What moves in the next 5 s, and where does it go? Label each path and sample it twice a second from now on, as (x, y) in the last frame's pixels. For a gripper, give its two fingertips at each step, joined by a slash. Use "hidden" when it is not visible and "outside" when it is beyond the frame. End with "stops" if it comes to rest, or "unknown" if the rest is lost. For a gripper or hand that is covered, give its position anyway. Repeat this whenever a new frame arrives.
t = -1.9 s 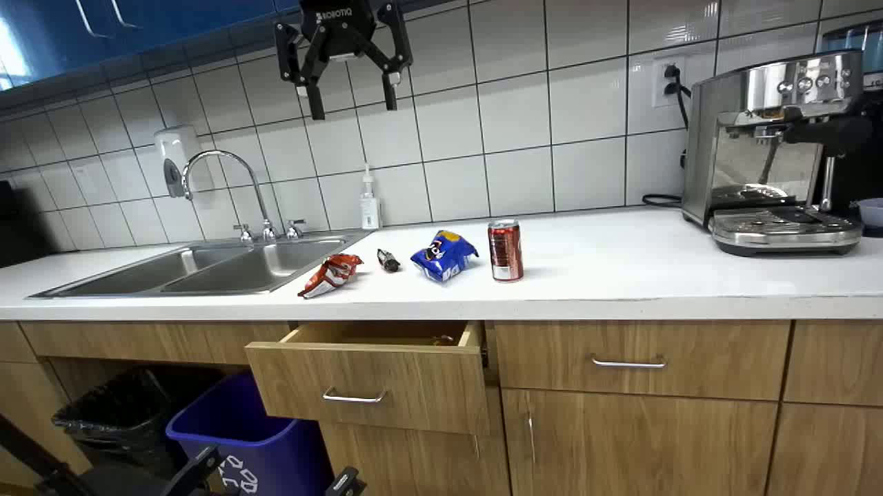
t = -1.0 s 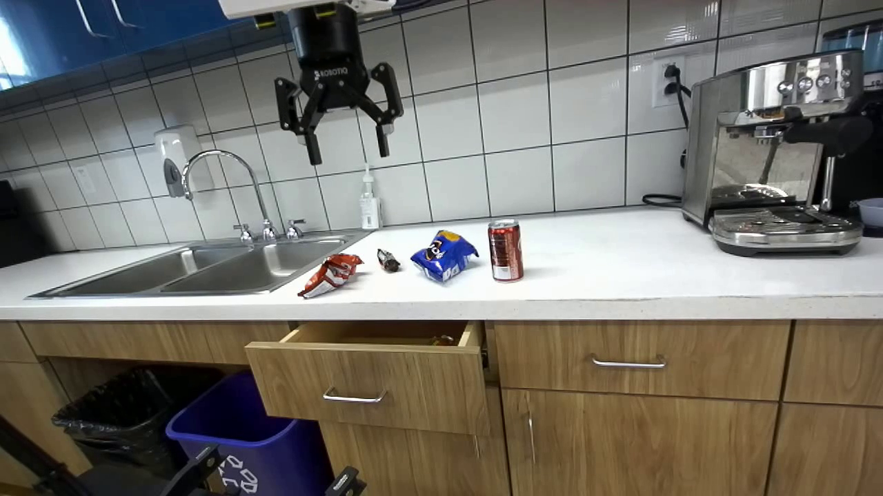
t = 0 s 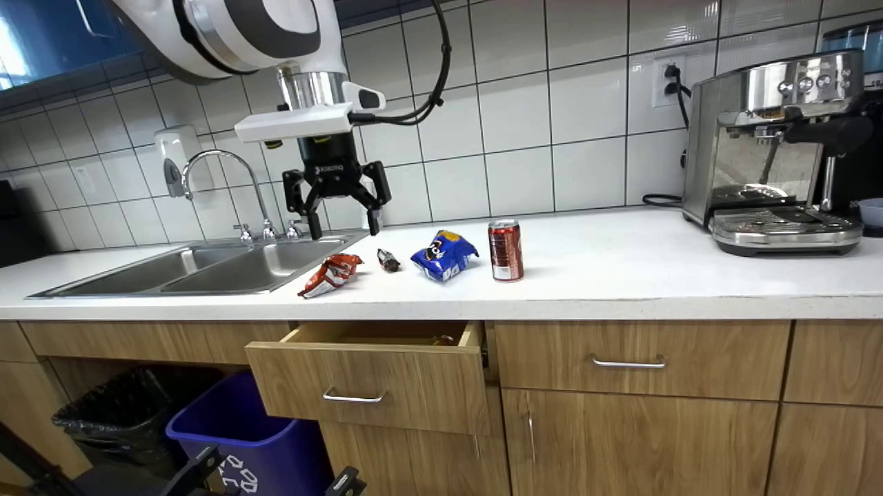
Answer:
gripper: (375, 234)/(320, 239) (380, 264)/(331, 269) (381, 298)/(334, 301) (381, 312)/(335, 314) (381, 312)/(335, 314) (382, 318)/(336, 320) (384, 333)/(339, 335) (383, 341)/(339, 343) (383, 347)/(338, 349) (381, 348)/(336, 350) (378, 352)/(333, 353)

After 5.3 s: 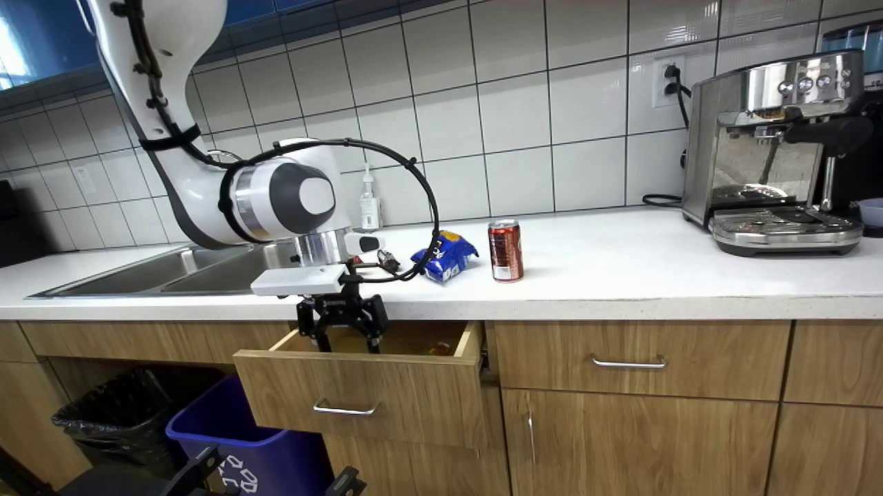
wooden drawer: (363, 383) (355, 391) (348, 399) (342, 405) stops
orange and green snack packet: (436, 353) (430, 364) (424, 374) (419, 383) stops
gripper: (373, 358)/(327, 359) (365, 368)/(316, 369) (352, 383)/(301, 384) (341, 394)/(288, 395) (338, 394)/(285, 394) (340, 370)/(289, 371) (350, 326)/(301, 329) (359, 285)/(314, 288) (354, 255)/(309, 259) (354, 243)/(309, 249) (356, 237)/(311, 244)

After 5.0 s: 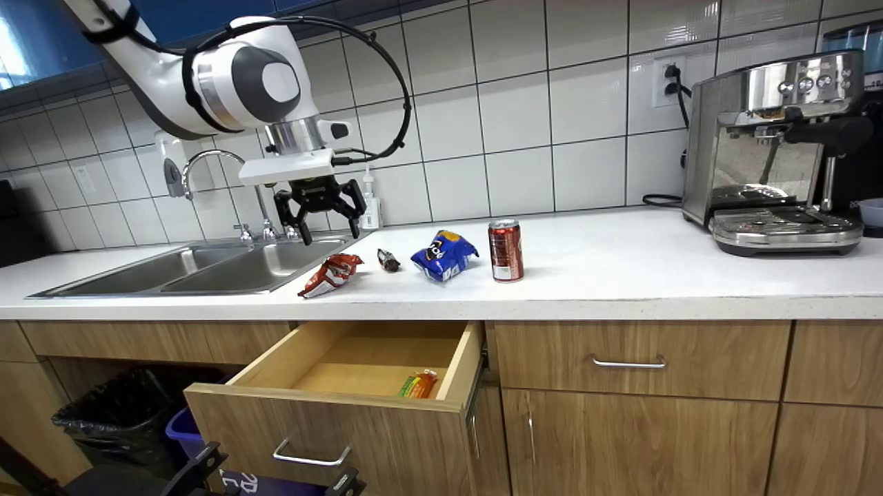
gripper: (356, 237)/(311, 244) (356, 237)/(311, 245) (354, 242)/(311, 249) (347, 238)/(306, 245) (353, 238)/(314, 244) (357, 252)/(319, 257) (355, 258)/(318, 263) (354, 257)/(317, 263) (357, 265)/(318, 272) stops

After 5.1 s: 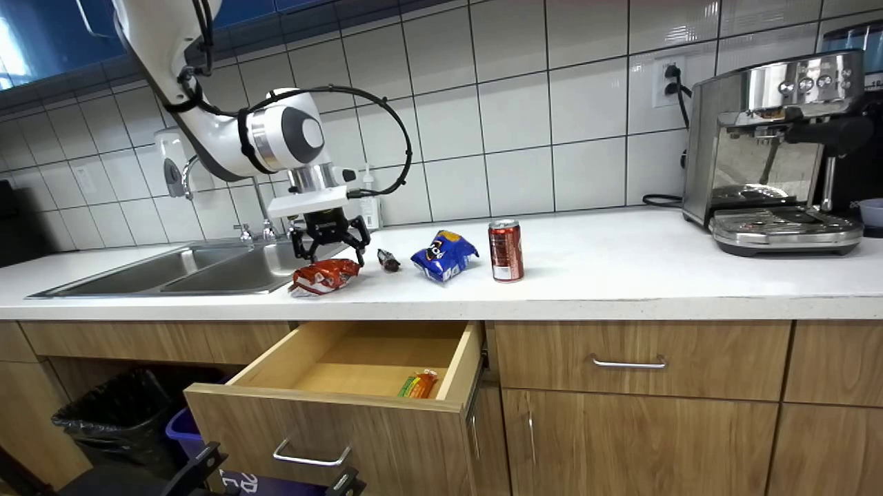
red chip bag: (326, 277) (324, 280) (324, 285) (324, 289) (320, 291) stops
gripper: (361, 266)/(321, 275) (357, 269)/(315, 278) (362, 274)/(319, 283) (362, 281)/(318, 290) (353, 280)/(307, 289) (341, 272)/(293, 282) (341, 262)/(293, 273) (351, 253)/(307, 263) (356, 262)/(315, 270) (347, 265)/(307, 274) (346, 269)/(305, 279)

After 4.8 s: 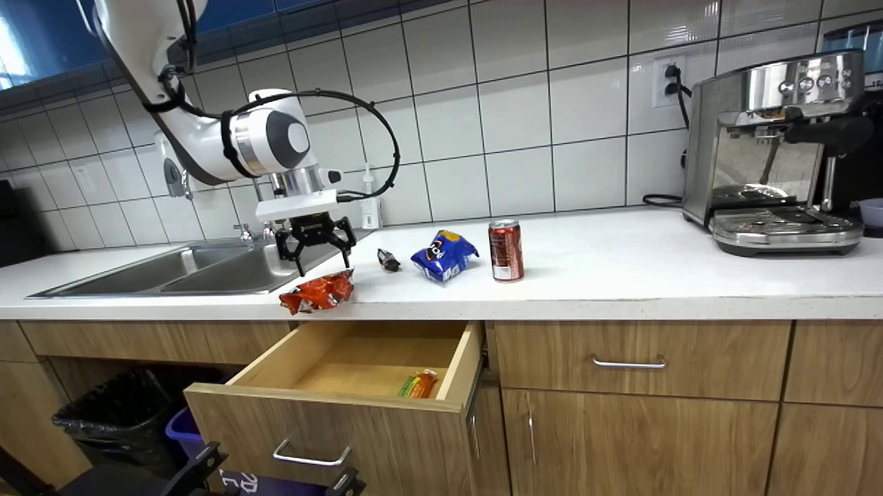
red chip bag: (317, 293) (317, 294) (319, 318) (323, 357) (323, 363) stops
gripper: (347, 267)/(306, 276) (345, 275)/(304, 284) (342, 279)/(299, 289) (338, 272)/(293, 283) (339, 261)/(295, 270) (353, 241)/(311, 247) (378, 226)/(339, 231) (403, 210)/(365, 214) (428, 210)/(392, 214) (448, 221)/(413, 224) (461, 235)/(427, 237)

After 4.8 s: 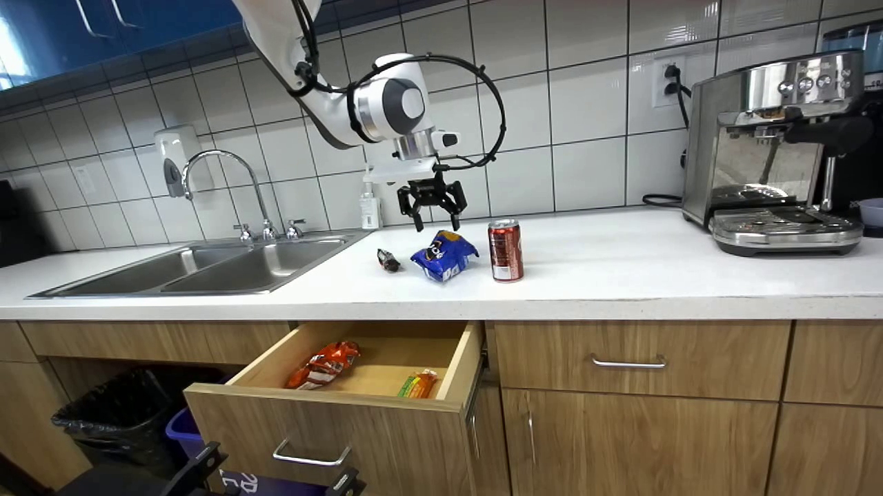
blue chip bag: (444, 256) (444, 256) (442, 257) (437, 259) (428, 265) (419, 272) (413, 278) (406, 289) (391, 357) (386, 348) (387, 348)
gripper: (457, 231)/(422, 233) (467, 238)/(433, 240) (467, 241)/(432, 244) (455, 247)/(421, 250) (447, 256)/(412, 259) (433, 255)/(395, 260) (428, 259)/(391, 265) (423, 266)/(384, 272) (407, 259)/(367, 266) (394, 260)/(353, 266) (382, 263)/(340, 270)

